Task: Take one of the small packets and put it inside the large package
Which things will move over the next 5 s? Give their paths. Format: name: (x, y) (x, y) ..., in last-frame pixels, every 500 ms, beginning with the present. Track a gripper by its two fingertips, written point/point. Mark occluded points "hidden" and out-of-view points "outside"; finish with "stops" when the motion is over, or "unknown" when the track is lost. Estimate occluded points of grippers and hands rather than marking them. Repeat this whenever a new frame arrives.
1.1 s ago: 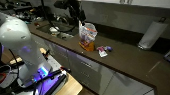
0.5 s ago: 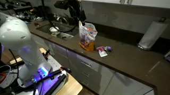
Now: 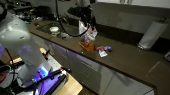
small pink and white packet: (102, 51) (102, 51) (102, 51) (102, 51) (102, 51) (102, 51) (102, 51) (102, 52) (103, 52) (104, 52) (105, 51)
gripper: (93, 30)/(87, 27) (104, 33)/(96, 30) (105, 42)/(99, 38) (105, 48)/(100, 43) (102, 50)/(98, 44) (99, 47)/(95, 41) (101, 48)/(96, 43) (102, 52)/(96, 48) (102, 52)/(98, 50) (104, 51)/(99, 49) (103, 51)/(102, 50)

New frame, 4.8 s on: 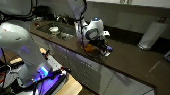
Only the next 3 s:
small pink and white packet: (105, 52) (106, 50) (106, 47) (104, 41) (102, 32) (95, 22) (87, 20)
gripper: (104, 51)/(101, 50) (105, 50)/(104, 50) (105, 47)/(104, 46) (103, 40)/(102, 39) (101, 30)/(100, 30) (94, 19)/(94, 19) (85, 16)/(85, 16)

